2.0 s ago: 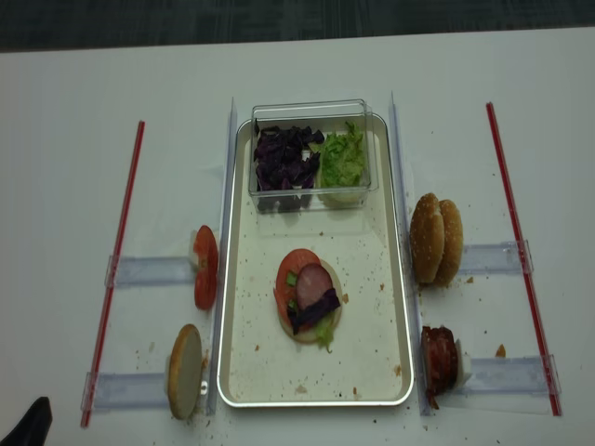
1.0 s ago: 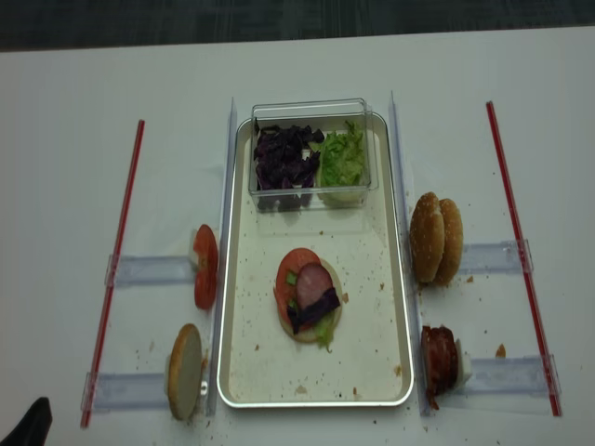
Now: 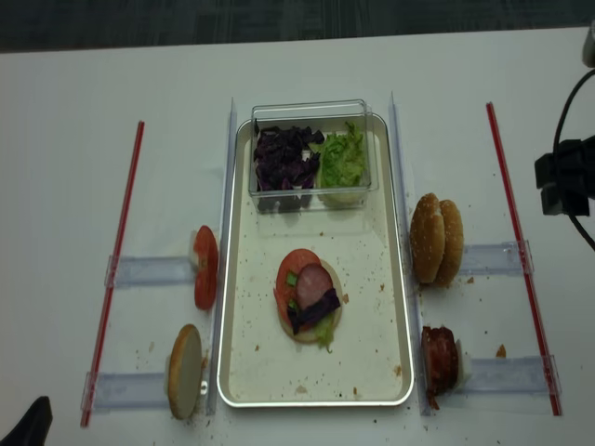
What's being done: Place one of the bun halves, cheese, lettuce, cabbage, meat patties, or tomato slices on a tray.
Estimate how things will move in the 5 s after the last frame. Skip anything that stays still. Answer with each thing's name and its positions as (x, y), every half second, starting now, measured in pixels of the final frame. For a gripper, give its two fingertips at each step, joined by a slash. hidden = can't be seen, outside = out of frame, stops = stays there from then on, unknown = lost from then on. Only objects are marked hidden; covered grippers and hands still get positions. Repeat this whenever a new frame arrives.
right gripper: (545, 213)/(589, 214) (509, 210)/(556, 208) (504, 213)/(551, 211) (474, 211)/(522, 207) (432, 218)/(478, 211) (411, 231)/(452, 222) (410, 234)/(450, 225) (414, 239)/(451, 231) (416, 242)/(450, 235) (418, 244)/(451, 237) (417, 239)/(450, 232)

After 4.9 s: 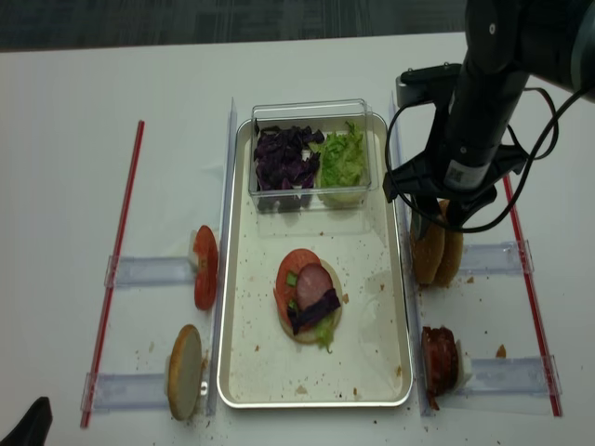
sesame bun top: (428, 238) (427, 239) (427, 239) (426, 239) (426, 240) (426, 238) (425, 236) (426, 233) (425, 221) (424, 210) (424, 200)
right gripper: (418, 238)/(452, 231) (413, 241)/(446, 234) (412, 244)/(442, 237) (415, 246)/(440, 239) (418, 249)/(438, 242) (419, 249)/(437, 242) (419, 246)/(436, 240) (419, 244)/(437, 237) (419, 232)/(437, 226) (419, 220)/(436, 214) (419, 212)/(436, 205)

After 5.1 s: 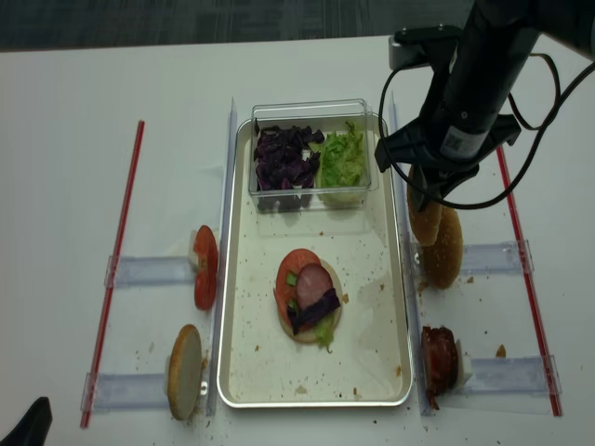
sesame bun top: (424, 199) (405, 202) (379, 217) (347, 266) (323, 279) (319, 277) (321, 272) (315, 268) stops
right gripper: (418, 211)/(436, 204) (400, 213)/(418, 207) (375, 228)/(392, 223) (344, 277)/(362, 273) (322, 292)/(339, 290) (319, 284)/(335, 283) (321, 276)/(336, 276) (313, 272)/(328, 272) (309, 270)/(324, 271) stops

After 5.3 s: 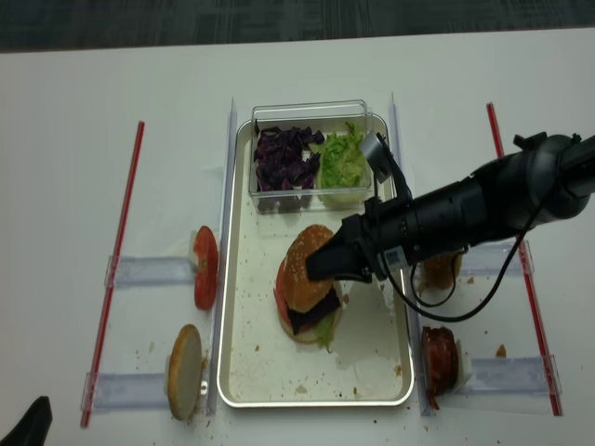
sesame bun top: (311, 269) (304, 280) (298, 291) (310, 285) (313, 282) (313, 282) (315, 283) stops
right gripper: (308, 270)/(323, 272) (302, 282)/(317, 283) (296, 294)/(311, 294) (308, 288)/(323, 288) (312, 284)/(327, 285) (311, 283)/(327, 285) (308, 281)/(330, 287) (305, 279)/(332, 287) (303, 277)/(335, 288) (300, 274)/(338, 289) (298, 272)/(340, 289)

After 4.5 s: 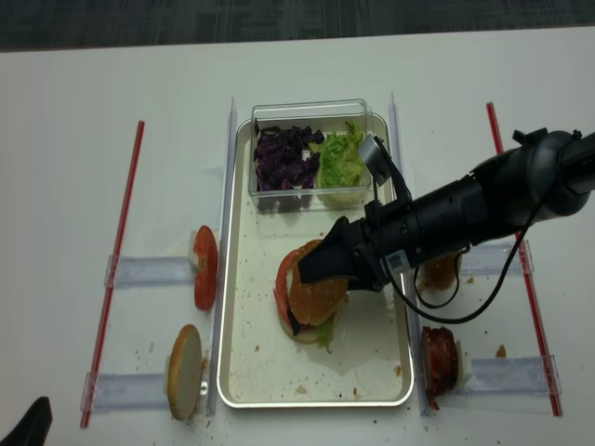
right gripper: (300, 274)/(337, 289) (298, 272)/(340, 289) (299, 273)/(341, 289) (300, 274)/(342, 288) (301, 274)/(342, 287) (301, 269)/(343, 282) (302, 268)/(344, 280) (305, 272)/(347, 281) (307, 269)/(348, 278) (311, 265)/(351, 270) (312, 257)/(353, 258)

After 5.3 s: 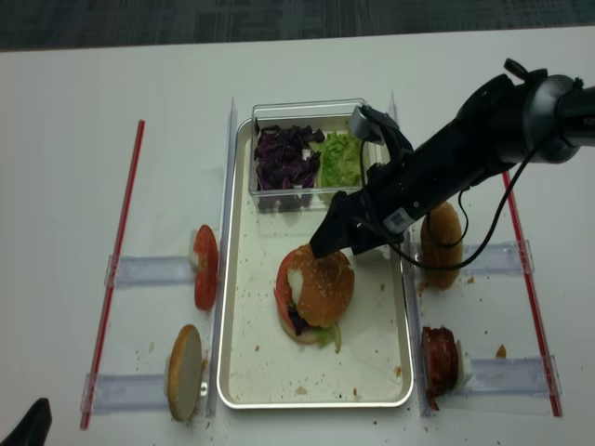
right gripper: (312, 252)/(354, 252) (328, 233)/(373, 224) (363, 200)/(413, 177) (395, 171)/(449, 138) (402, 159)/(458, 121) (425, 148)/(484, 118) (465, 130)/(528, 113) (502, 114)/(568, 108) (509, 122)/(576, 116) (535, 194)/(593, 190) (558, 281)/(593, 281)

